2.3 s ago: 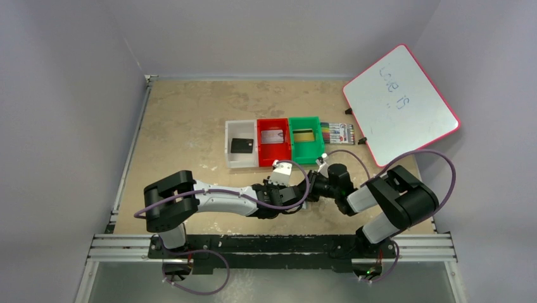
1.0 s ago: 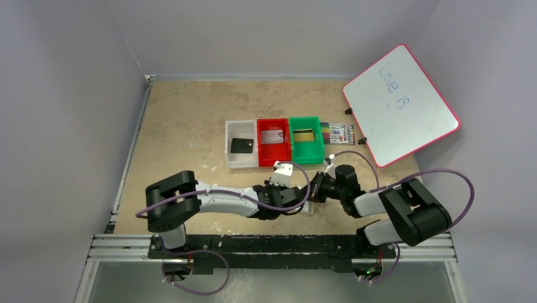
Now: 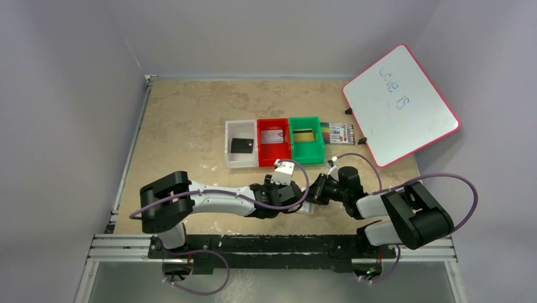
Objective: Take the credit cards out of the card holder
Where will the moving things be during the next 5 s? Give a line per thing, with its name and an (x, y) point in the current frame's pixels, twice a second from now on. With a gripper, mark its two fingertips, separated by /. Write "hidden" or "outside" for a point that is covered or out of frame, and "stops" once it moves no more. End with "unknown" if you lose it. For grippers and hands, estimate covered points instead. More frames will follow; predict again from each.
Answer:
gold credit card: hidden hidden hidden (300, 192) (307, 170) (298, 167) (287, 176) (281, 189) (279, 188) (278, 186) (279, 173)
robot's left gripper: (273, 193)/(285, 197) (274, 195)/(282, 197) (277, 196)/(282, 197) (276, 196)/(281, 197) (272, 183)/(288, 185) (251, 159)/(268, 160) (265, 161)/(277, 171) (273, 179)/(278, 188) (277, 186)/(277, 187) (275, 183)/(275, 184) (268, 177)/(274, 189)
robot's right gripper: (298, 195)/(298, 195) (298, 195)/(299, 195) (295, 192)/(296, 192) (302, 188)/(302, 188) (315, 163)/(315, 163) (298, 162)/(298, 162) (281, 176)/(281, 176) (279, 184)/(279, 184) (279, 186)/(278, 179) (278, 184)/(277, 180) (278, 181)/(278, 181)

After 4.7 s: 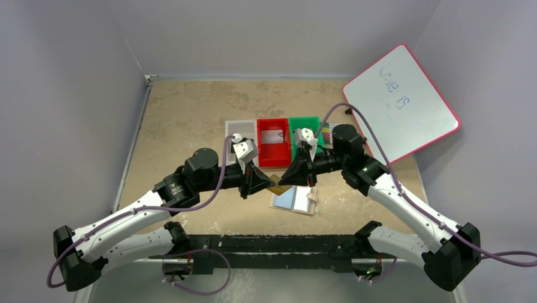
gold credit card: (278, 186) (280, 162) (301, 138) hidden hidden hidden hidden hidden hidden hidden (305, 135)
robot's left gripper: (274, 182)/(274, 183) (252, 165)/(267, 179) (218, 154)/(240, 163) (212, 157)/(234, 164) (202, 156)/(225, 161) (199, 157)/(222, 161) (191, 157)/(216, 159) stops
robot's right gripper: (278, 182)/(278, 182) (283, 161)/(283, 161) (306, 133)/(306, 133) (305, 134)/(305, 134) (304, 127)/(304, 127) (305, 130)/(305, 130) (305, 129)/(305, 129) (305, 128)/(305, 127) (305, 134)/(305, 131) (304, 129)/(305, 125) (303, 128)/(303, 128)

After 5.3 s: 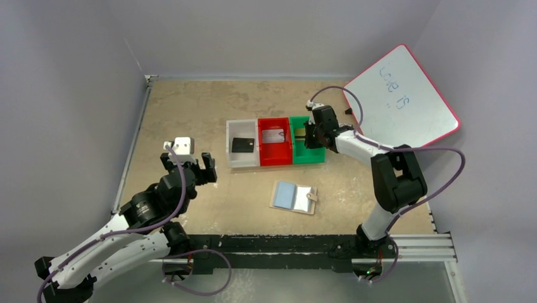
robot's left gripper: (189, 159)/(214, 159) (189, 159)/(213, 159) (189, 159)/(213, 159) (188, 159)/(213, 159) (189, 160)/(213, 160) (182, 161)/(207, 159) (178, 161)/(203, 158) stops
robot's right gripper: (306, 144)/(306, 144) (305, 137)/(305, 137) (305, 143)/(305, 143) (308, 138)/(308, 138) (309, 132)/(311, 131) (320, 128)/(330, 129) (290, 163)/(306, 165) (271, 192)/(289, 192) (276, 194)/(291, 195) (280, 195)/(287, 195) (284, 195)/(288, 195)

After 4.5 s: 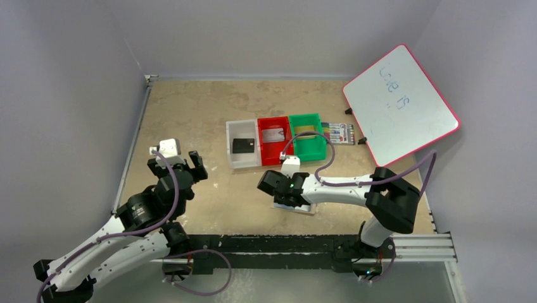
robot's right gripper: (281, 195)/(286, 195) (285, 195)/(288, 195) (294, 195)/(299, 195) (309, 195)/(315, 197) (315, 190)/(322, 193) (313, 183)/(323, 188) (296, 193)/(307, 195) (295, 187)/(299, 188) (300, 189)/(300, 189) (290, 186)/(302, 186) (286, 197)/(301, 195)

